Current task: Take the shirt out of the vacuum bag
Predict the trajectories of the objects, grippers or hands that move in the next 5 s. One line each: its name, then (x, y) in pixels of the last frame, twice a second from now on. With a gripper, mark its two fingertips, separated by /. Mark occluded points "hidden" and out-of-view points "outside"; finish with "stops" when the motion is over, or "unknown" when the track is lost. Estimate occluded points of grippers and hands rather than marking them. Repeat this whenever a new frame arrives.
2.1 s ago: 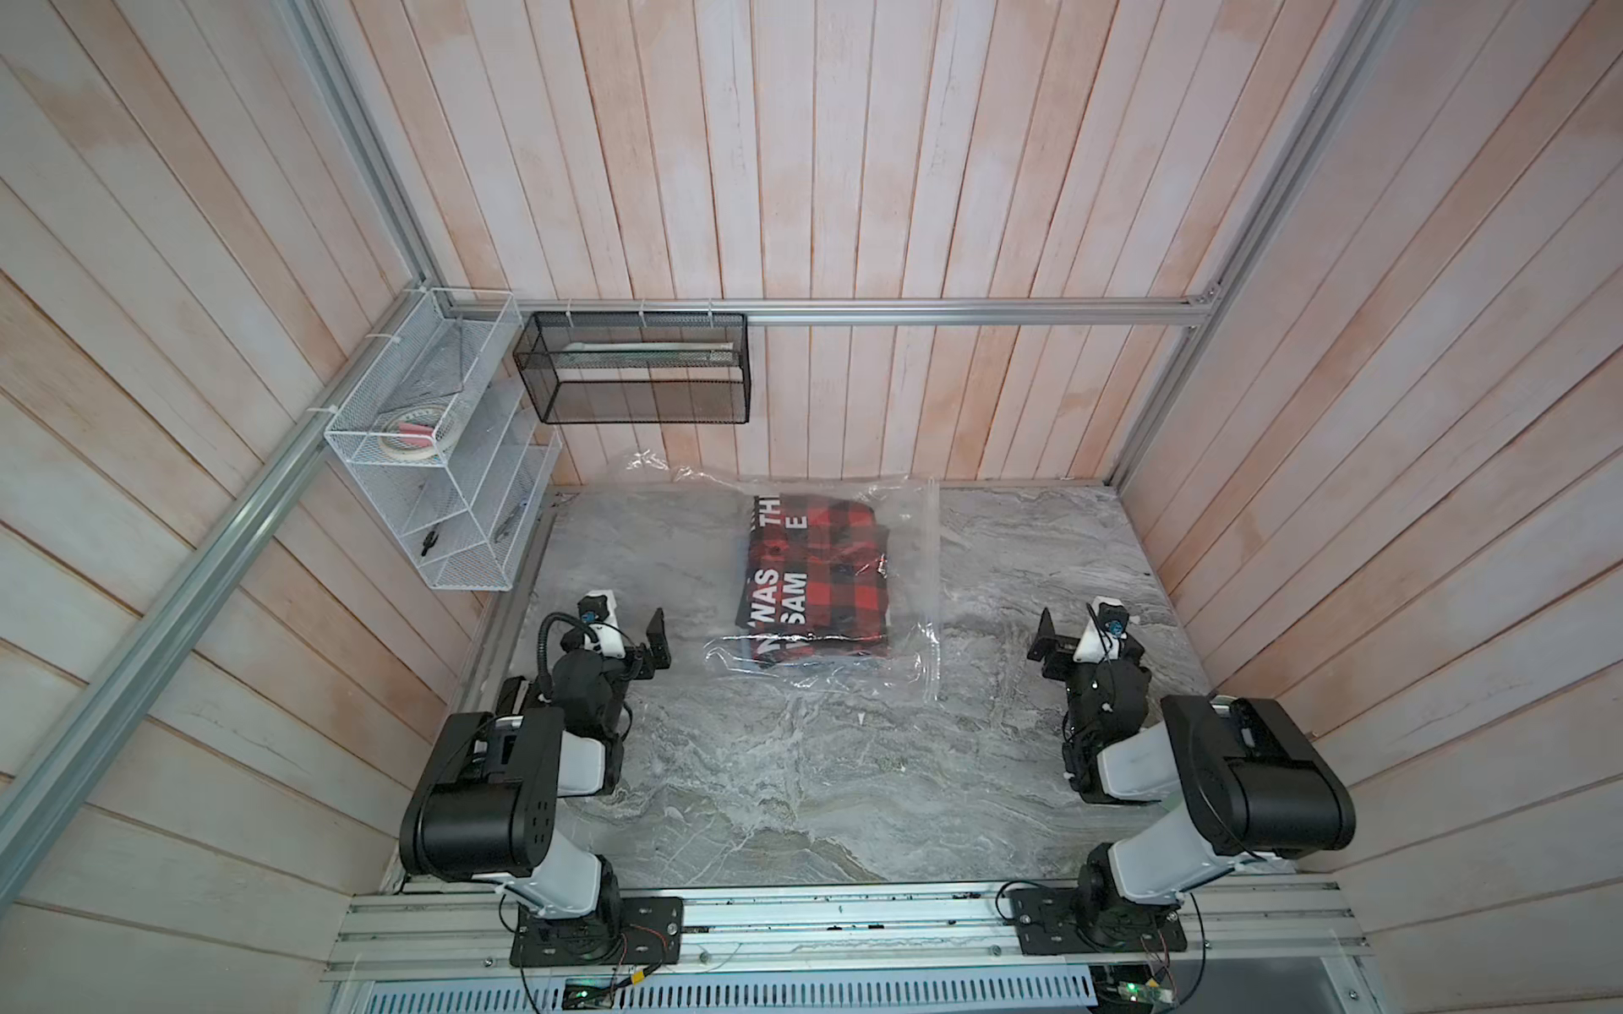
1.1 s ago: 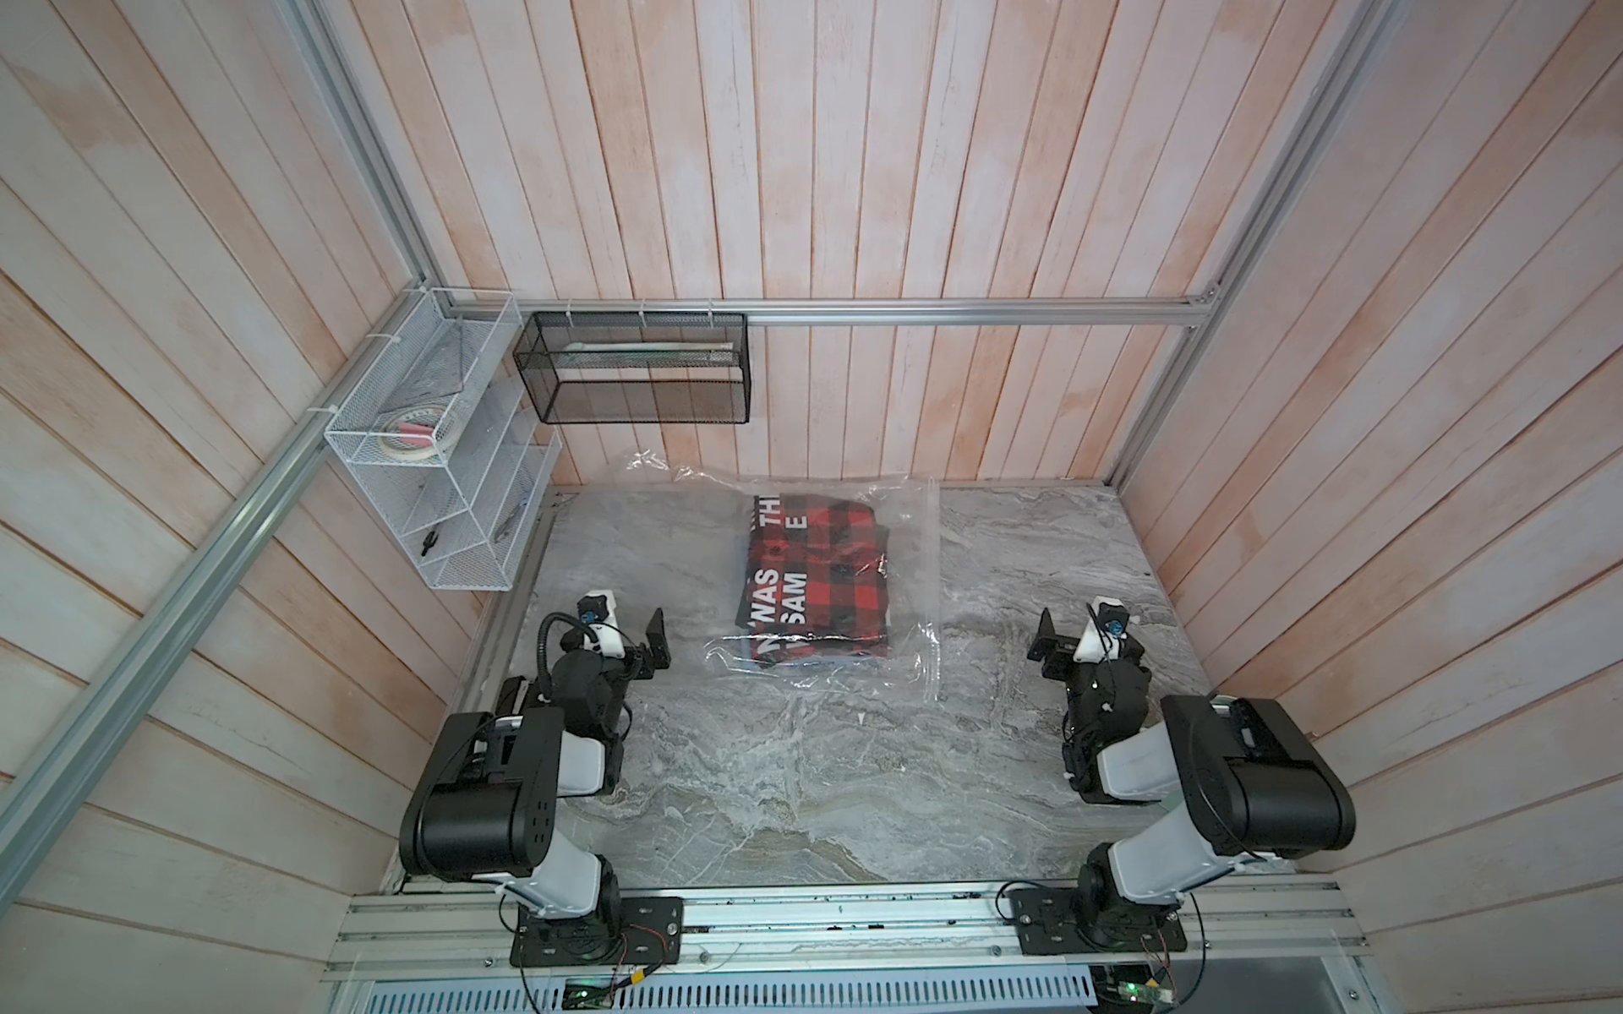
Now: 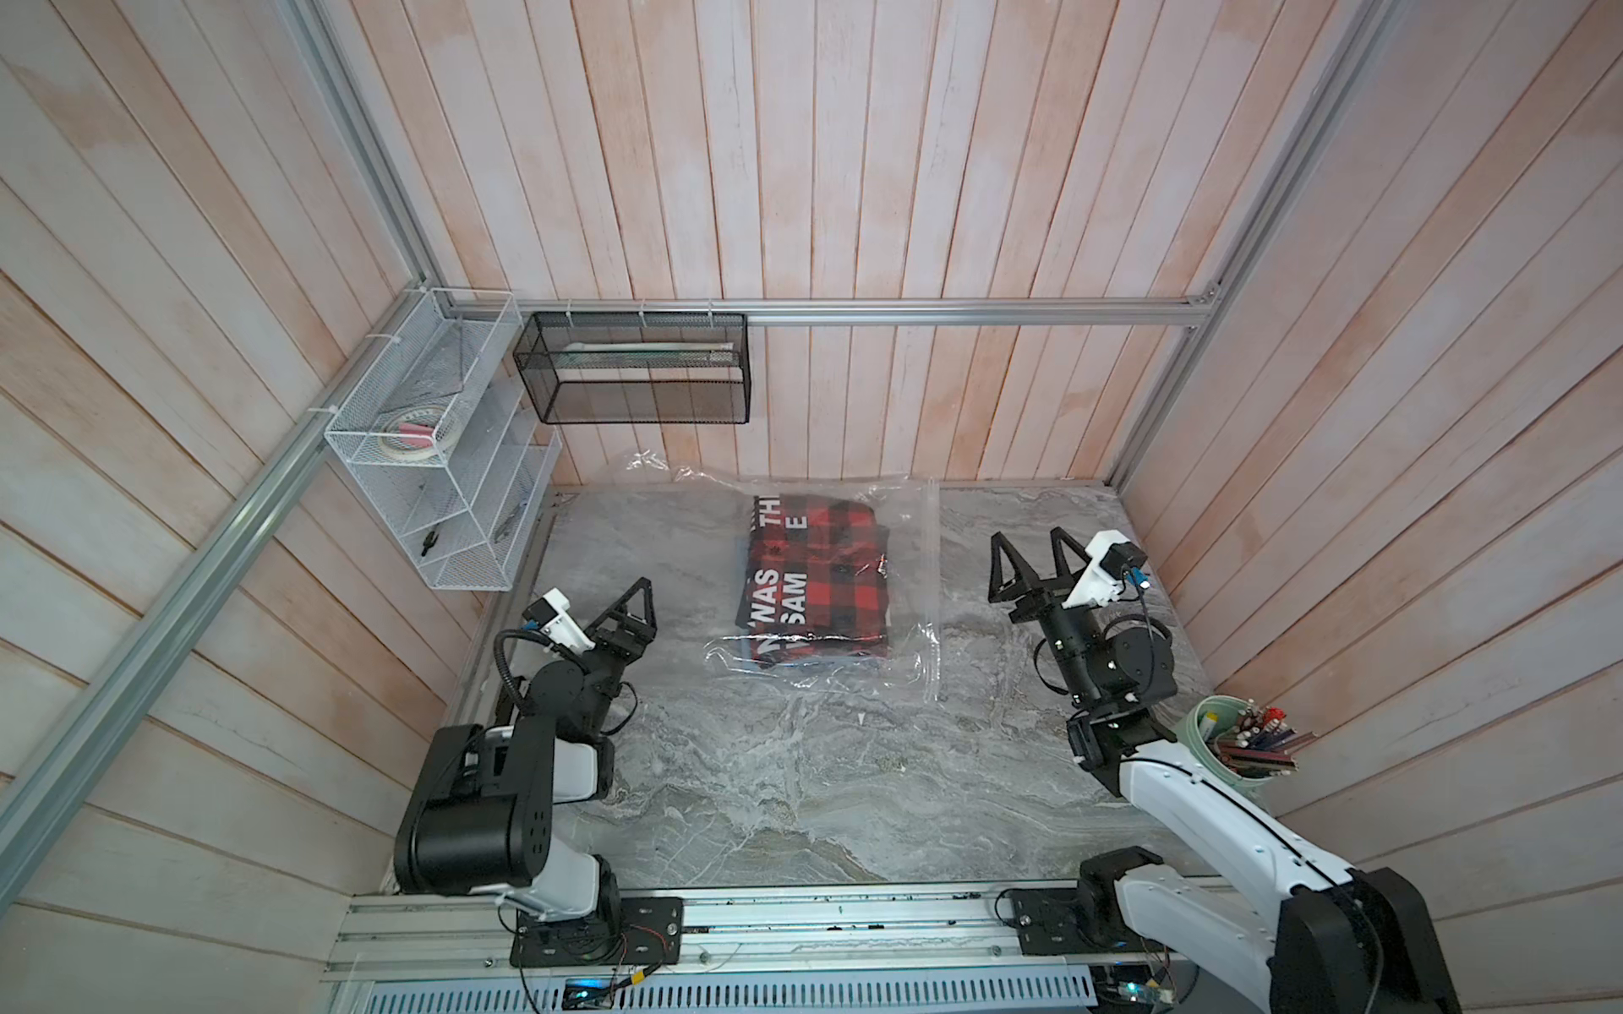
robot's left gripper: (621, 601)/(646, 581) (687, 581)/(712, 573) (732, 578)/(782, 574) (823, 506)/(885, 538) (808, 492)/(876, 531) (869, 543)/(923, 584) (909, 546)/(959, 587) (905, 566)/(949, 605) (906, 576)/(932, 599) (912, 583)/(914, 585) (889, 573)/(890, 573)
robot's right gripper: (997, 535)/(1052, 530) (986, 525)/(1040, 527) (976, 529)/(1030, 533) (973, 530)/(1026, 532) (981, 525)/(1034, 527) (1049, 509)/(1107, 530) (1067, 513)/(1126, 538) (1073, 512)/(1131, 537) (1070, 513)/(1128, 536) (1059, 520)/(1114, 544) (1007, 546)/(1052, 570)

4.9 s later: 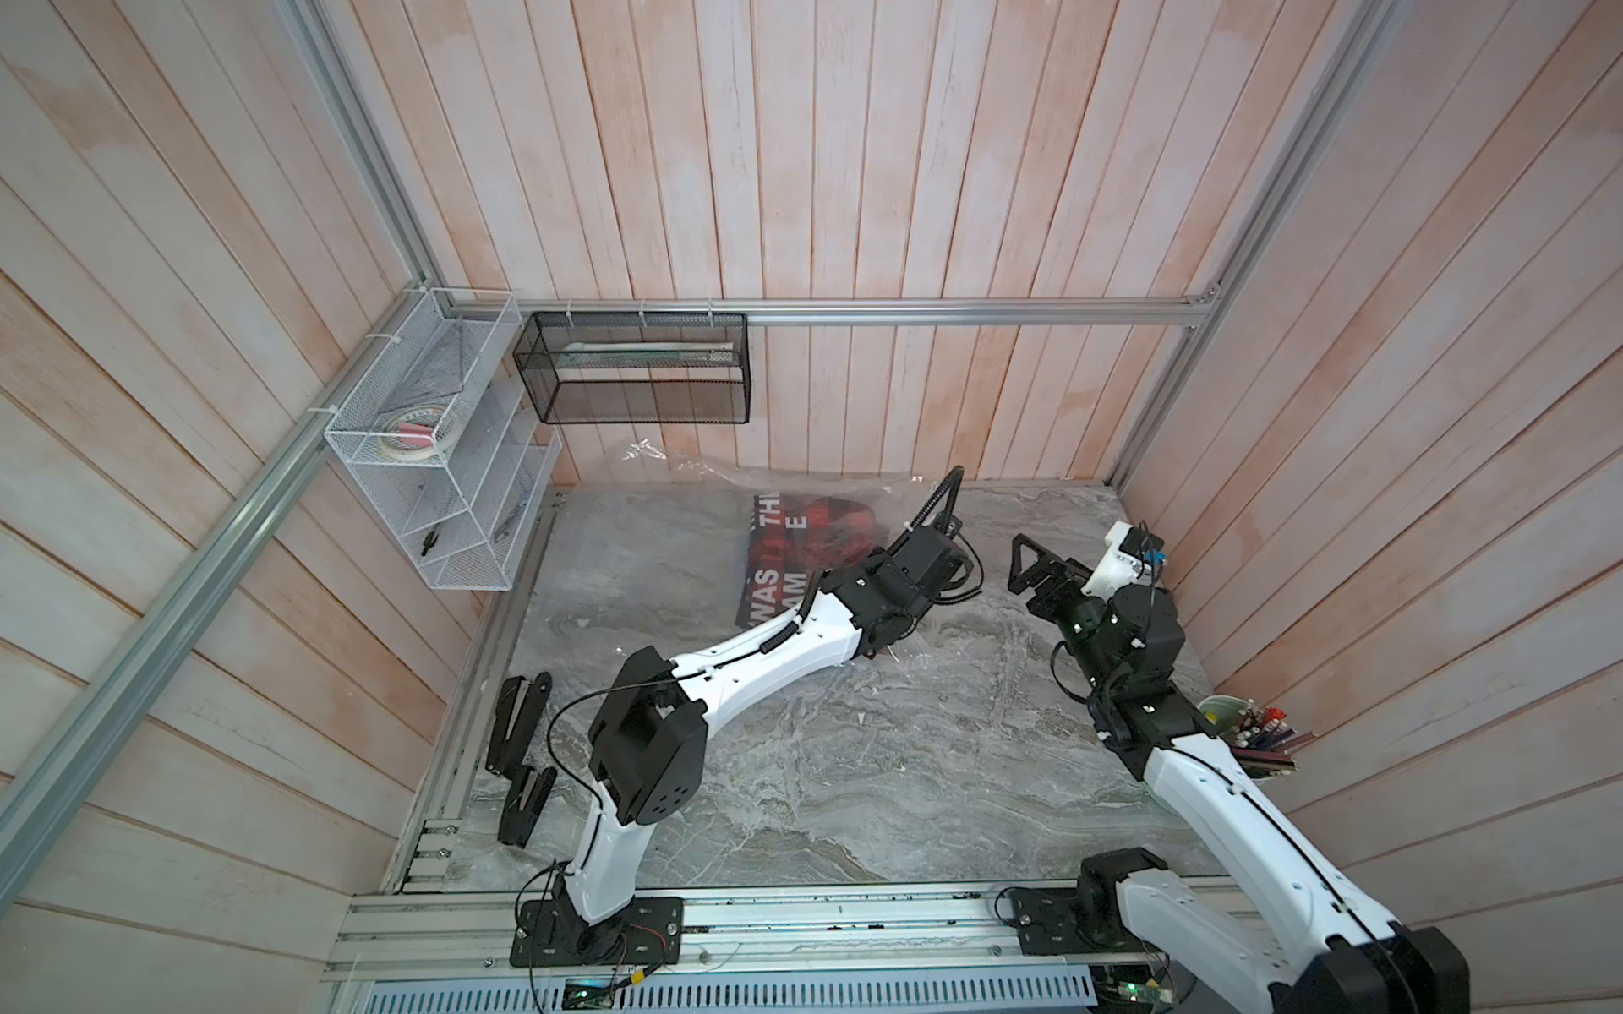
robot's left gripper: (897, 568)/(897, 569) (871, 601)/(872, 602) (855, 620)/(856, 621) (859, 627)/(860, 627) (859, 630)/(860, 630) (861, 628)/(863, 629) (859, 627)/(860, 628) (853, 629)/(855, 629) stops
robot's right gripper: (1020, 537)/(1066, 561) (946, 564)/(982, 583) (895, 584)/(926, 595) (871, 578)/(898, 586) (874, 569)/(901, 580) (866, 570)/(890, 582) (862, 565)/(881, 576) (863, 569)/(886, 580) (869, 576)/(895, 586) (857, 583)/(881, 592) (855, 592)/(884, 600)

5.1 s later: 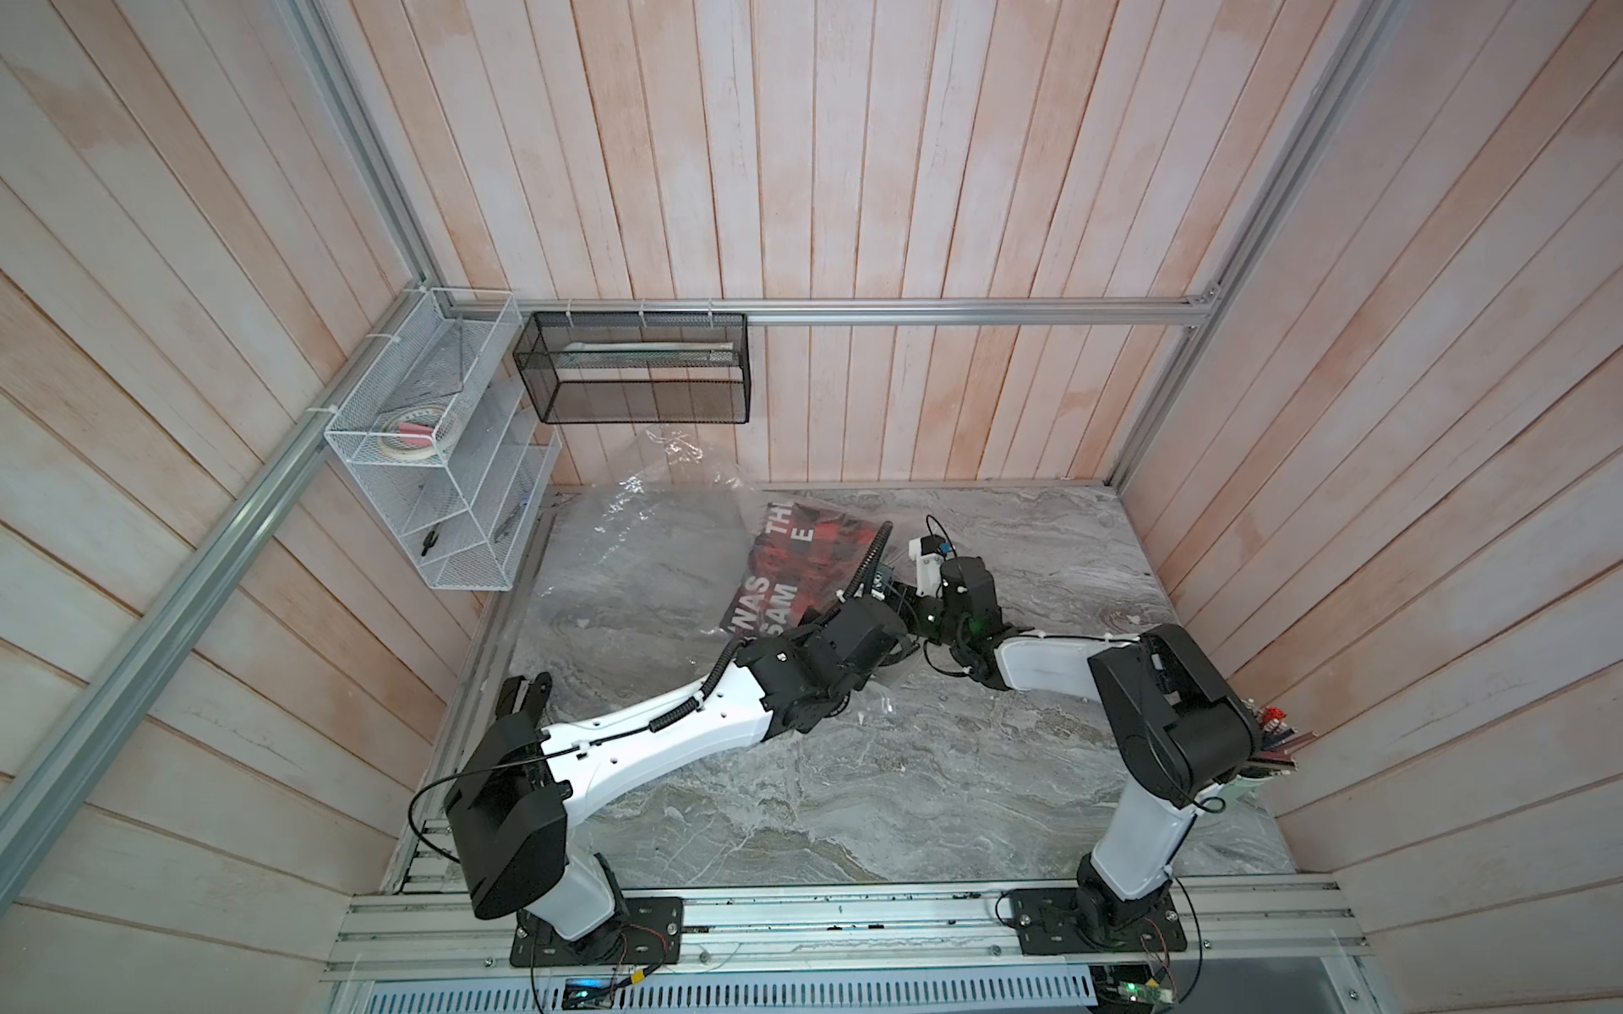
red plaid shirt with white letters: (806, 583) (806, 583) (804, 583) (802, 583) (803, 583) (806, 583) (806, 583) (806, 583) (807, 583) (820, 587) (864, 598)
robot's left gripper: (844, 620)/(845, 621) (837, 617)/(838, 618) (833, 618)/(834, 618) (829, 617)/(830, 617) (821, 615)/(822, 615) (817, 615)/(818, 616) (816, 615)/(817, 615) (815, 614)/(816, 614) (813, 615)/(814, 616) stops
robot's right gripper: (854, 592)/(883, 600) (853, 580)/(884, 587) (847, 581)/(877, 588) (840, 568)/(861, 573) (844, 558)/(857, 561) (860, 585)/(878, 591) (846, 586)/(864, 591) (841, 583)/(859, 588) (842, 578)/(844, 578) (853, 583)/(855, 584) (891, 598)/(894, 598)

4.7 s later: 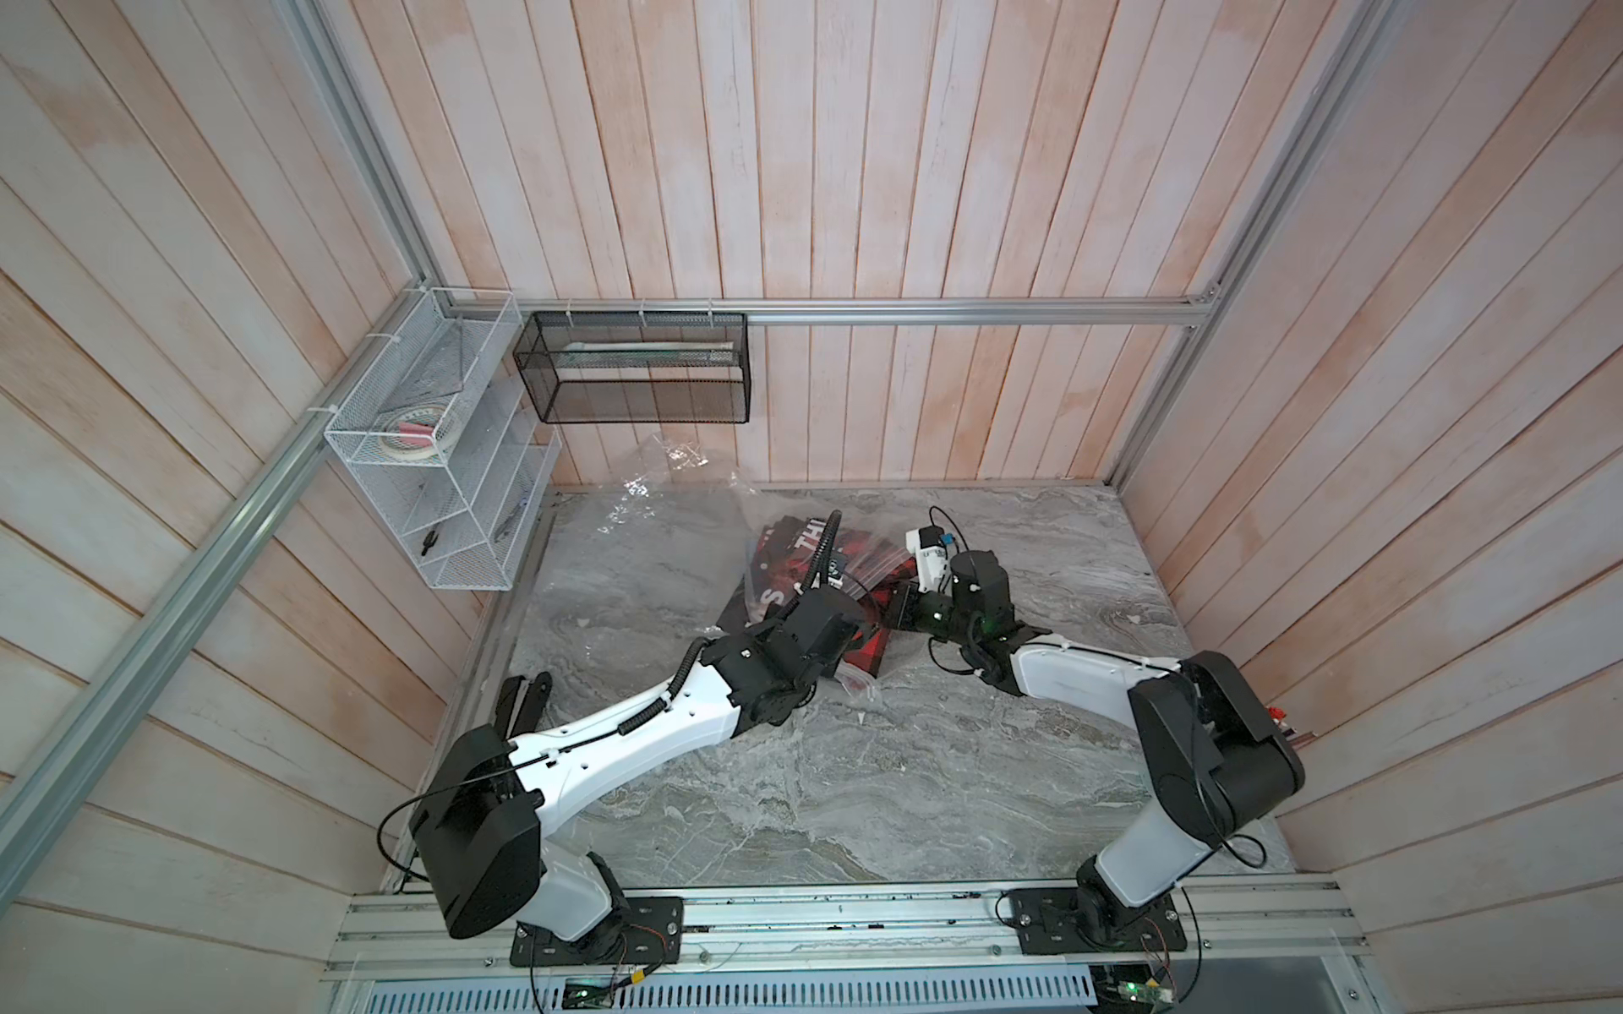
red plaid shirt with white letters: (832, 591) (885, 603) (981, 565) (990, 570) (998, 575) stops
robot's right gripper: (863, 591)/(865, 592) (921, 594)/(923, 595) (1021, 528)/(1023, 529) (1058, 488)/(1061, 490) (1032, 541)/(1034, 543) (1026, 598)/(1033, 606) (1041, 605)/(1061, 628) (909, 571)/(936, 582) (861, 601)/(886, 612) (851, 596)/(870, 607) (852, 586)/(871, 597)

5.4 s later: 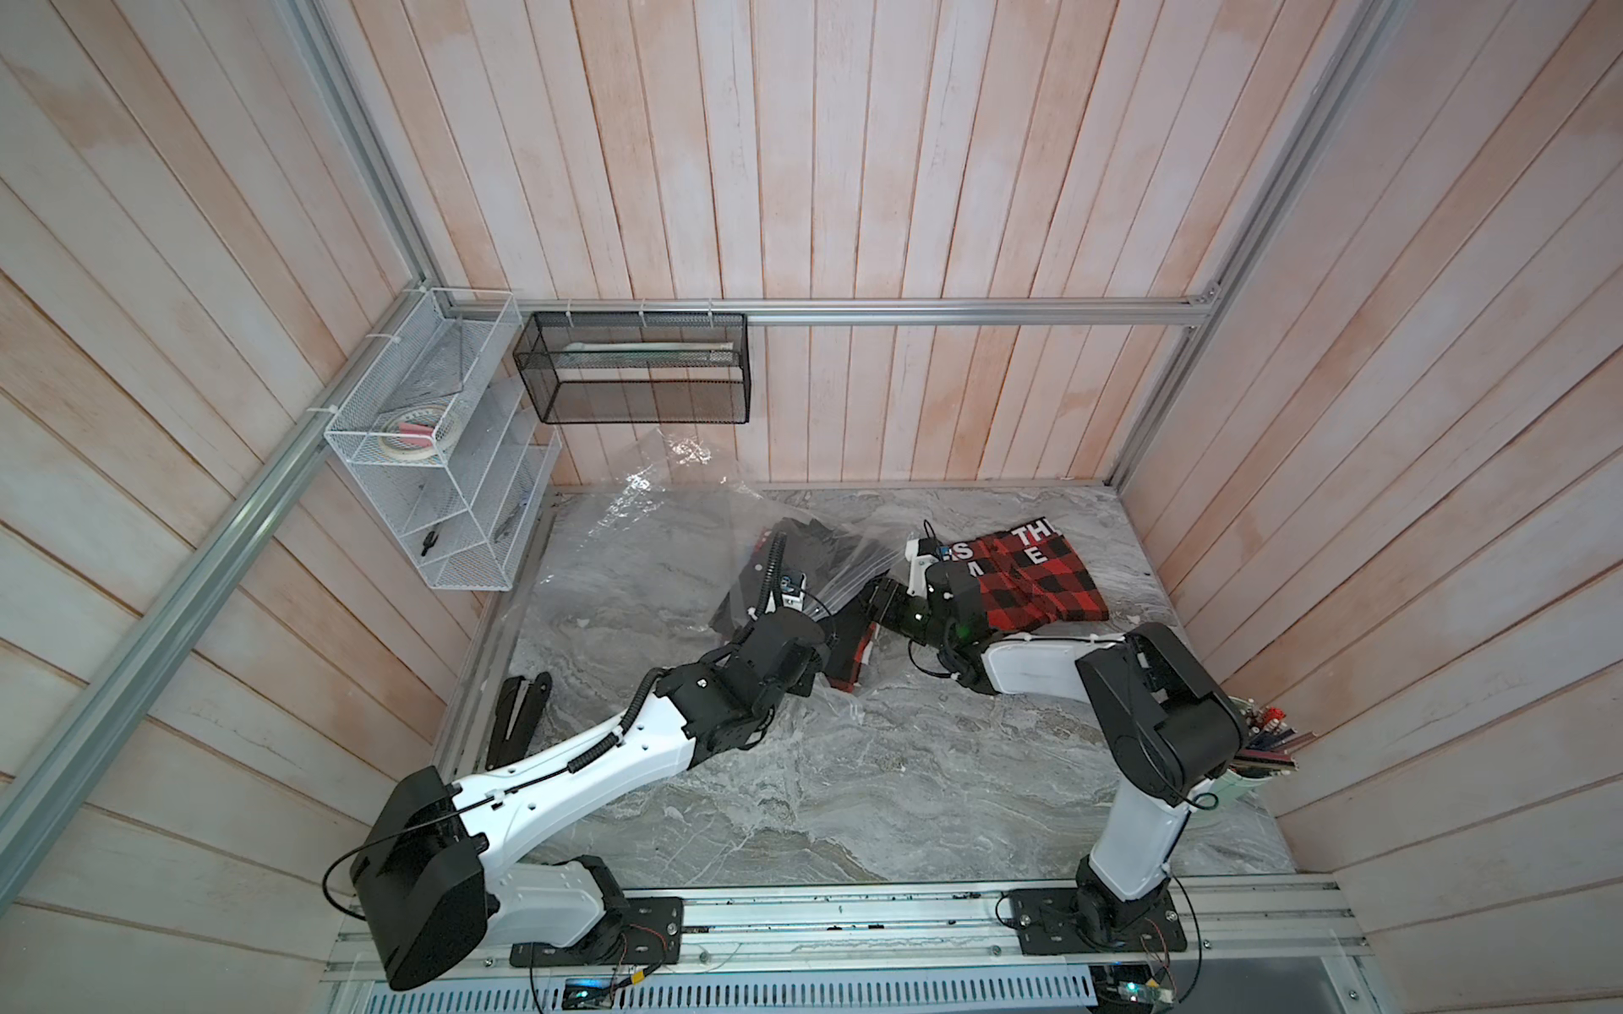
black buttoned shirt: (806, 598) (808, 598) (810, 598) (824, 601) (858, 609) (917, 594) (989, 540) (1014, 504) (1003, 520) (997, 563) (1000, 574)
robot's left gripper: (791, 632)/(792, 632) (791, 632)/(792, 632) (791, 632)/(792, 632) (786, 631)/(787, 631) (774, 627)/(775, 627) (769, 626)/(770, 626) (761, 633)/(762, 633) (756, 635)/(757, 635) stops
robot's right gripper: (851, 587)/(871, 597) (844, 593)/(859, 600) (848, 592)/(850, 593) (863, 594)/(865, 595) (884, 588)/(886, 588) (925, 566)/(927, 566) (1035, 476)/(1036, 477) (1031, 449)/(1033, 450) (1012, 474)/(1014, 475) (1026, 561)/(1027, 562) (1036, 601)/(1040, 606)

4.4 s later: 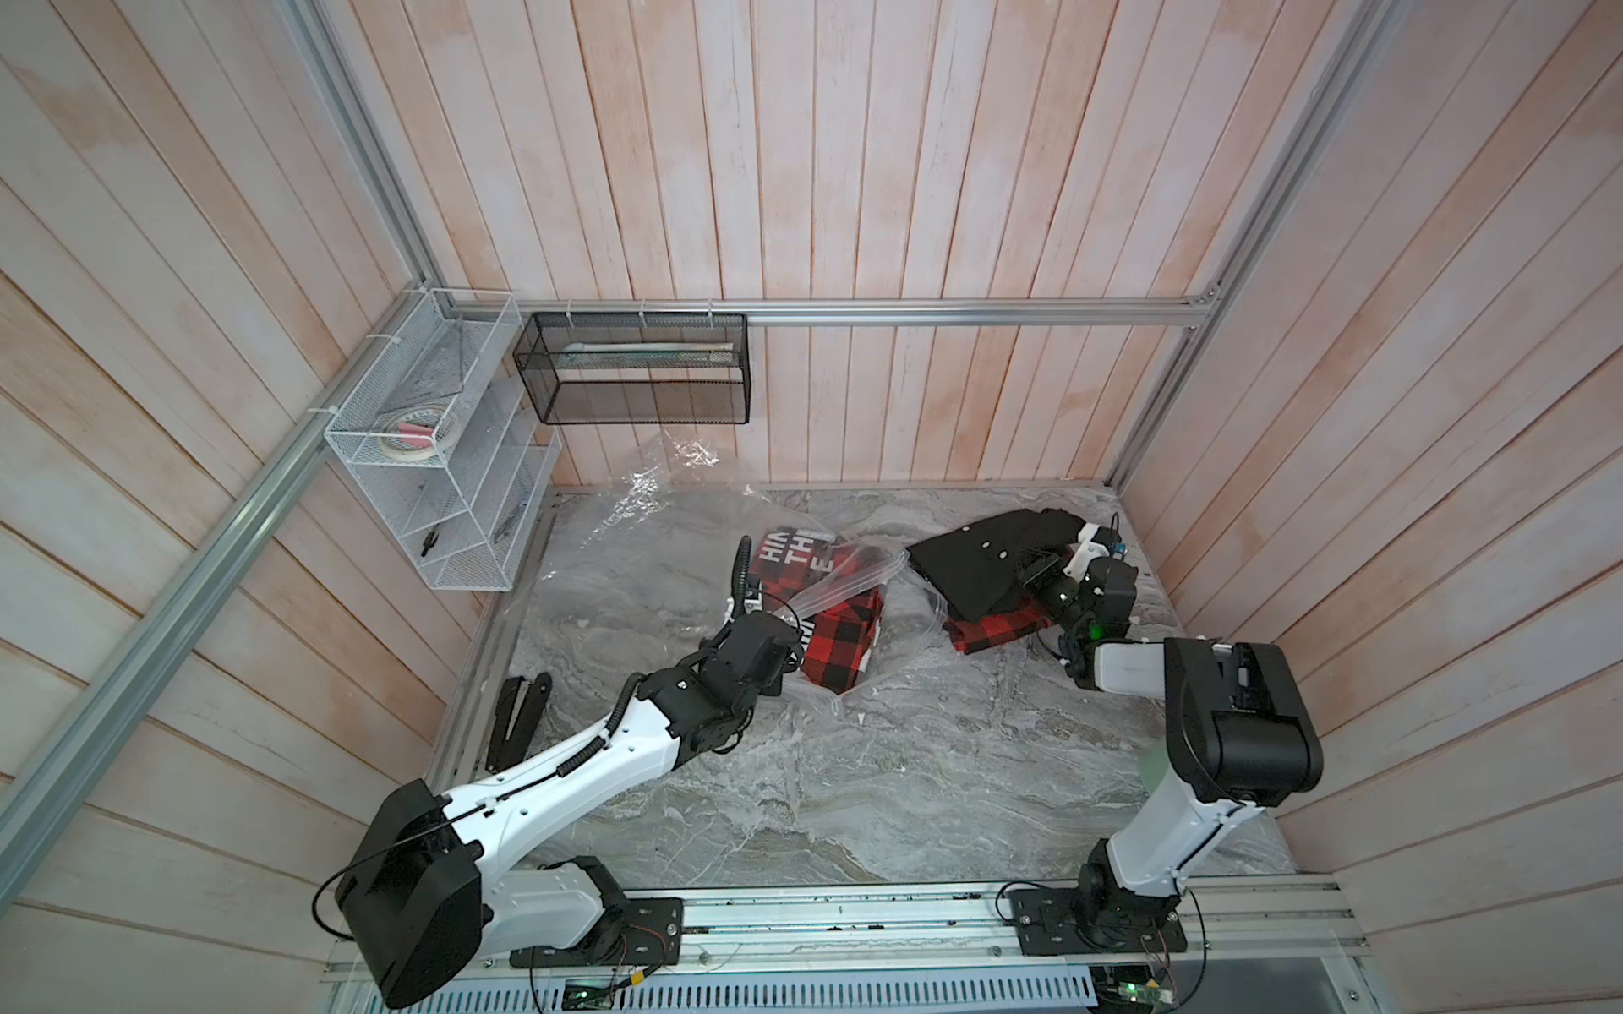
robot's right gripper: (1018, 548)/(1019, 550) (1038, 596)/(1039, 598) (1044, 588)/(1066, 617) (932, 571)/(976, 583) (864, 614)/(897, 626) (842, 606)/(868, 619) (845, 614)/(873, 628) (836, 610)/(854, 621) (824, 601)/(842, 611) (820, 612)/(829, 616) (826, 606)/(828, 607)

